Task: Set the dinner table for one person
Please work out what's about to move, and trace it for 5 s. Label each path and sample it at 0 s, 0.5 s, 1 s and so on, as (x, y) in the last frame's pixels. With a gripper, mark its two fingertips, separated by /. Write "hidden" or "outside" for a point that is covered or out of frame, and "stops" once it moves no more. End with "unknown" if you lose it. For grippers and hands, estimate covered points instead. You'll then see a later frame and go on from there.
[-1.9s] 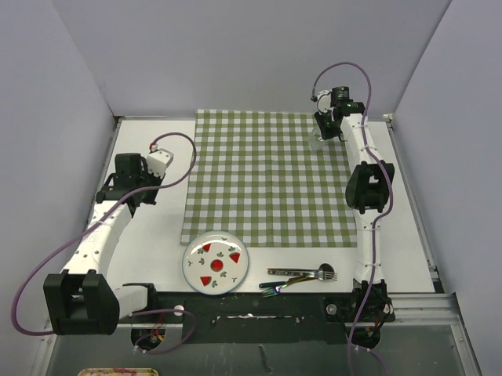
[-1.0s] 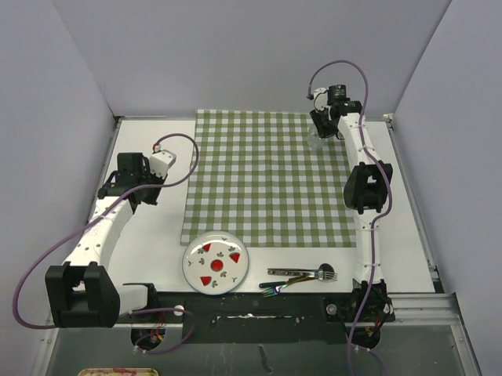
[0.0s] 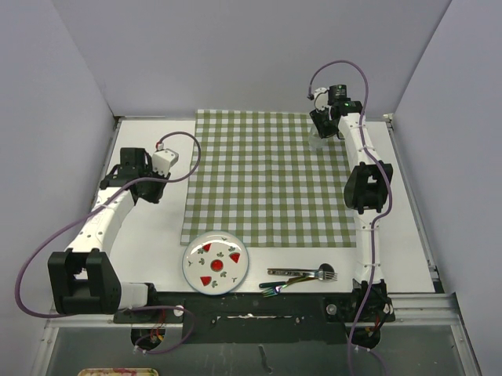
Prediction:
robot's right gripper: (320, 136)/(325, 133) (318, 136)/(326, 132) (321, 135)/(324, 133) (322, 133)/(323, 133) (321, 134)/(322, 133) (320, 134)/(321, 134) (317, 134)/(323, 132) (317, 134)/(323, 131) (315, 134)/(326, 128) (316, 132)/(327, 127) (319, 119)/(331, 113)

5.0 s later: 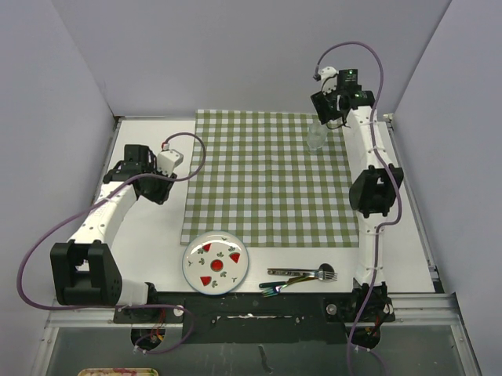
white plate with watermelon pattern: (216, 263) (216, 263) (216, 263) (216, 263) (216, 263) (216, 263) (216, 263) (215, 264) (211, 266) (207, 269) (218, 283)
robot's left gripper: (160, 193)/(166, 197) (168, 191)/(175, 195) (176, 207)/(182, 210) (171, 208)/(177, 212) (172, 205)/(178, 209) (173, 205)/(179, 208) (167, 197)/(174, 200) (167, 198)/(174, 201) stops
robot's right gripper: (319, 119)/(331, 113) (303, 146)/(311, 141) (271, 206)/(275, 199) (253, 220)/(257, 212) (245, 231)/(250, 223) (242, 238)/(246, 230) (236, 246)/(240, 238) (233, 251)/(236, 245) (233, 252)/(235, 249) (232, 255)/(233, 254) (231, 258)/(231, 257)

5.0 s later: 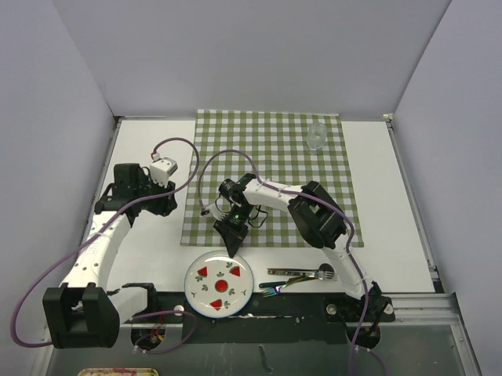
white plate with watermelon pattern: (219, 284) (219, 281) (217, 265) (219, 255) (223, 243) (226, 233) stops
robot's left gripper: (169, 202)/(176, 205) (170, 202)/(176, 205) (170, 202)/(176, 205) (173, 204)/(178, 207) (174, 204)/(179, 207) (176, 206)/(182, 208) (187, 209)/(192, 211) (195, 214)/(199, 216) (199, 219)/(202, 221) (201, 220)/(204, 222) (205, 222)/(205, 222)
robot's right gripper: (231, 258)/(231, 258) (230, 254)/(230, 254) (229, 238)/(230, 238) (232, 228)/(232, 228) (235, 219)/(235, 219) (240, 210)/(241, 210) stops

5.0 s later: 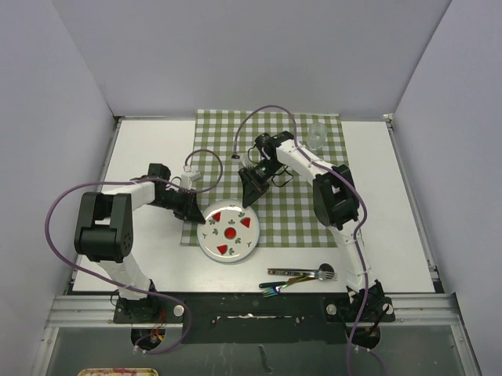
white plate with watermelon pattern: (228, 231) (226, 229) (225, 224) (228, 218) (235, 206) (243, 192) (248, 187) (255, 183) (257, 183) stops
robot's left gripper: (205, 221)/(205, 221) (204, 216)/(204, 216) (204, 208)/(204, 208) (208, 199)/(209, 200) (217, 191)/(217, 191) (224, 173)/(225, 173) (229, 168)/(230, 168) (237, 163)/(238, 164) (240, 162)/(240, 162) (242, 167)/(242, 167) (241, 169)/(242, 169)
robot's right gripper: (243, 208)/(244, 208) (243, 207)/(244, 207) (244, 206)/(245, 206) (249, 199)/(249, 199) (258, 190)/(258, 190) (265, 175)/(266, 175) (270, 171)/(271, 171) (277, 167)/(278, 167) (280, 165)/(281, 164) stops

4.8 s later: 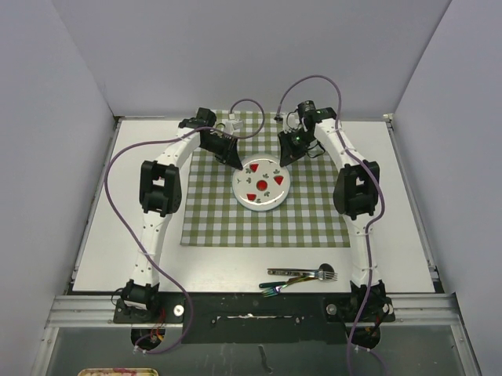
robot's right gripper: (282, 166)/(282, 166) (282, 168)/(282, 168) (286, 168)/(289, 167) (287, 179)/(292, 179) (289, 179)/(295, 178) (288, 197)/(294, 198) (283, 193)/(289, 195) (280, 194)/(285, 195) (279, 197)/(284, 199) (277, 201)/(282, 202) (278, 201)/(280, 201)

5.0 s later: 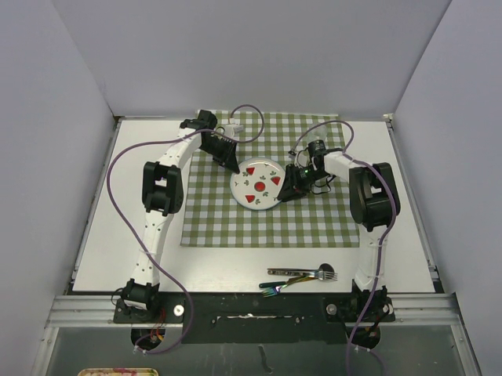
white plate with watermelon pattern: (260, 183) (259, 183) (258, 182) (259, 179) (262, 175) (266, 171) stops
robot's left gripper: (239, 172)/(239, 172) (238, 172)/(238, 172) (236, 172)/(236, 172) (236, 169)/(237, 169) (239, 164)/(240, 164) (244, 157)/(245, 157) (246, 158)/(247, 158) (247, 160)/(247, 160) stops
robot's right gripper: (278, 200)/(280, 201) (278, 199)/(279, 200) (277, 197)/(278, 198) (279, 192)/(280, 193) (283, 188)/(284, 189) (288, 183)/(289, 184) (290, 184)/(290, 185) (290, 184)/(291, 185) (290, 185)/(291, 185) (289, 182)/(290, 183) (288, 180)/(289, 181)

